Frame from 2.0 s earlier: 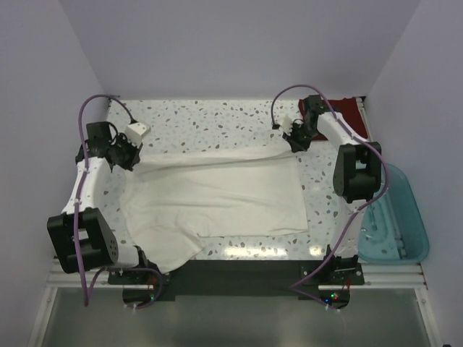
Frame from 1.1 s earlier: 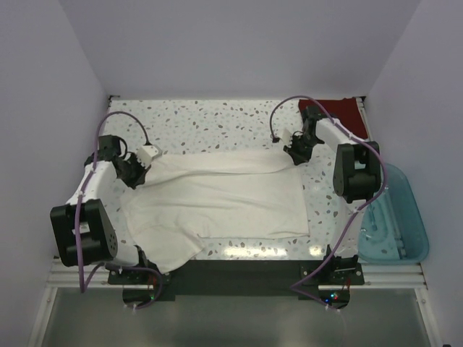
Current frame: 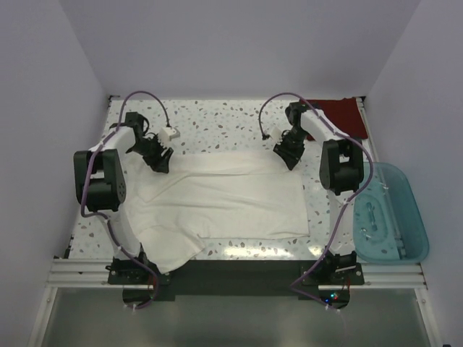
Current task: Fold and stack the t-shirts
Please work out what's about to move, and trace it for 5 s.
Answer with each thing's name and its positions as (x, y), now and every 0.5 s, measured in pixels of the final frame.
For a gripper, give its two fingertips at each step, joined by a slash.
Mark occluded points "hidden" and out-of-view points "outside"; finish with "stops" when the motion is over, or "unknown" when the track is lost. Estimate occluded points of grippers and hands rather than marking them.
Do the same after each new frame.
robot's left gripper: (162, 164)/(169, 172) (175, 176)/(175, 177) (173, 180)/(176, 190) (144, 195)/(151, 203) (146, 205)/(153, 213) (151, 207)/(155, 212) (155, 208)/(155, 208) (155, 207)/(155, 207) (155, 210)/(155, 210) (141, 165)/(148, 170) (139, 154)/(145, 156)
robot's right gripper: (290, 169)/(292, 165) (292, 171)/(294, 166) (261, 161)/(264, 153) (202, 173)/(207, 166) (190, 183)/(196, 177) (185, 185)/(189, 182) (187, 184)/(187, 184) (191, 188)/(191, 188) (192, 186)/(192, 186) (208, 177)/(211, 175) (270, 152)/(272, 150)

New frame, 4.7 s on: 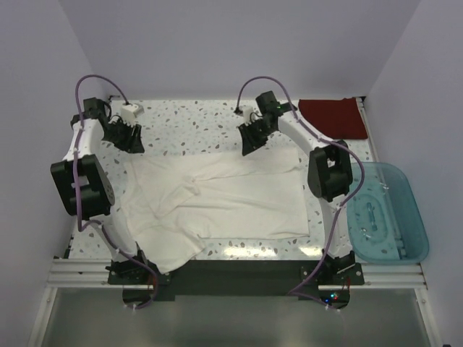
white t-shirt: (210, 201) (210, 201) (206, 185) (203, 177) (203, 176) (203, 167) stops
robot's left gripper: (138, 148)/(145, 151) (136, 162)/(141, 163) (133, 147)/(137, 147) (133, 135)/(142, 137) (145, 167)/(153, 169) (145, 152)/(155, 154) (139, 162)/(149, 169) (145, 182)/(153, 188) (144, 188)/(152, 196) (145, 202)/(150, 215) (147, 210)/(147, 211)
robot's right gripper: (242, 155)/(245, 153) (280, 155)/(282, 153) (283, 147)/(286, 145) (281, 129)/(286, 125) (284, 158)/(288, 154) (283, 144)/(288, 141) (287, 166)/(291, 160) (287, 194)/(289, 188) (287, 196)/(289, 190) (288, 190)/(288, 190) (288, 190)/(288, 190)

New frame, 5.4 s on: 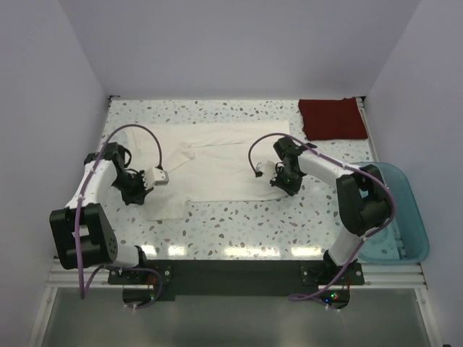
white t-shirt: (205, 166) (208, 165) (210, 158) (210, 157) (210, 156) (210, 156) (210, 156) (211, 156) (213, 158) (214, 160) (212, 162)
robot's left gripper: (143, 204)/(143, 204) (138, 175)/(138, 175) (140, 156)/(140, 156) (142, 150)/(142, 150) (142, 151)/(142, 151) (144, 148)/(144, 148) (122, 152)/(131, 157) (128, 177)/(138, 180) (129, 188)/(136, 190) (129, 181)/(139, 185) (133, 185)/(142, 187)
robot's right gripper: (290, 194)/(290, 194) (293, 183)/(293, 183) (291, 170)/(291, 170) (290, 163)/(290, 163) (289, 161)/(289, 161) (289, 159)/(290, 158) (297, 160)/(301, 156) (292, 171)/(296, 168) (302, 181)/(305, 178) (298, 168)/(302, 165) (286, 173)/(288, 171)

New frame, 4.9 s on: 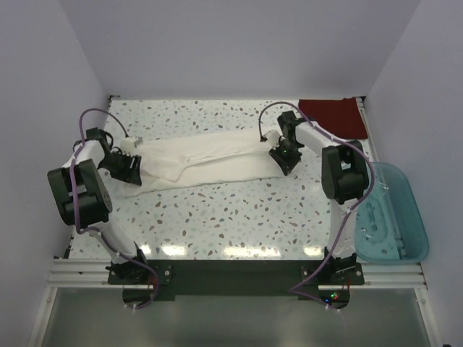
white t-shirt: (212, 160) (213, 167) (217, 174) stops
robot's left gripper: (132, 182)/(142, 184) (134, 191)/(143, 194) (137, 177)/(147, 179) (146, 186)/(151, 187) (148, 188)/(152, 188) (150, 188)/(155, 189) (151, 182)/(152, 182) (150, 165)/(150, 165) (150, 161)/(150, 161) (158, 147)/(158, 147) (150, 156)/(150, 156)
robot's right gripper: (285, 174)/(288, 172) (295, 188)/(297, 186) (270, 171)/(274, 167) (196, 186)/(198, 181) (178, 195)/(181, 188) (182, 197)/(184, 193) (184, 191)/(184, 191) (185, 173)/(185, 173) (190, 167)/(190, 167) (190, 168)/(190, 168) (193, 173)/(193, 173)

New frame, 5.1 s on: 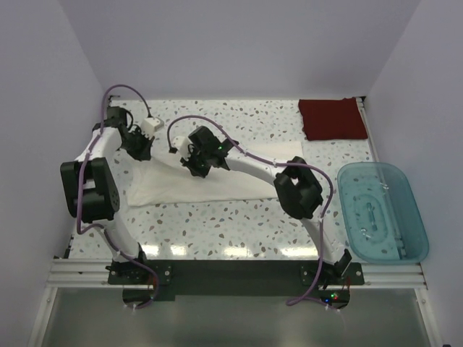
white t-shirt: (217, 174) (217, 174) (217, 174) (217, 173) (218, 155) (218, 153) (225, 166) (231, 175) (241, 173) (239, 177) (231, 181)
robot's left gripper: (150, 159)/(150, 159) (137, 167)/(142, 169) (156, 168)/(159, 169) (157, 177)/(158, 177) (161, 132)/(165, 134) (155, 109)/(166, 113) (162, 137)/(170, 139) (183, 145)/(190, 147) (211, 133)/(218, 138) (197, 116)/(207, 121) (202, 137)/(211, 141)
robot's right gripper: (193, 173)/(193, 173) (195, 188)/(198, 179) (188, 171)/(189, 169) (195, 180)/(197, 177) (239, 152)/(244, 146) (277, 170)/(279, 167) (271, 210)/(271, 208) (266, 203)/(267, 201) (273, 200)/(274, 199) (259, 228)/(260, 227) (236, 204)/(237, 202)

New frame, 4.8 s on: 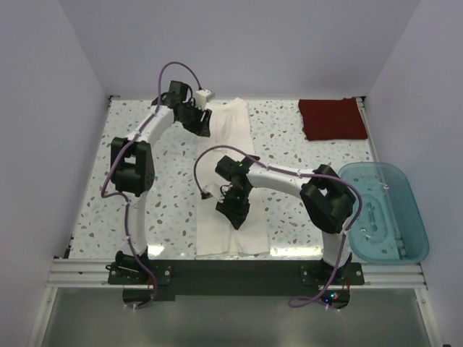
white t-shirt: (231, 181) (231, 181) (227, 175) (225, 170) (225, 169) (225, 169) (229, 167) (233, 165) stops
robot's left gripper: (202, 130)/(210, 134) (202, 141)/(210, 145) (204, 135)/(211, 138) (206, 129)/(214, 132) (200, 118)/(212, 122) (181, 140)/(192, 146) (190, 168)/(198, 174) (189, 170)/(198, 177) (190, 167)/(195, 183) (209, 222)/(204, 238) (210, 224)/(206, 237)
robot's right gripper: (236, 228)/(237, 226) (239, 154)/(241, 153) (247, 148)/(248, 147) (251, 139)/(253, 138) (259, 134)/(261, 133) (255, 141)/(257, 140) (245, 161)/(247, 161) (252, 153)/(253, 152) (254, 149)/(260, 140) (271, 229)/(270, 219) (268, 234)/(264, 225)

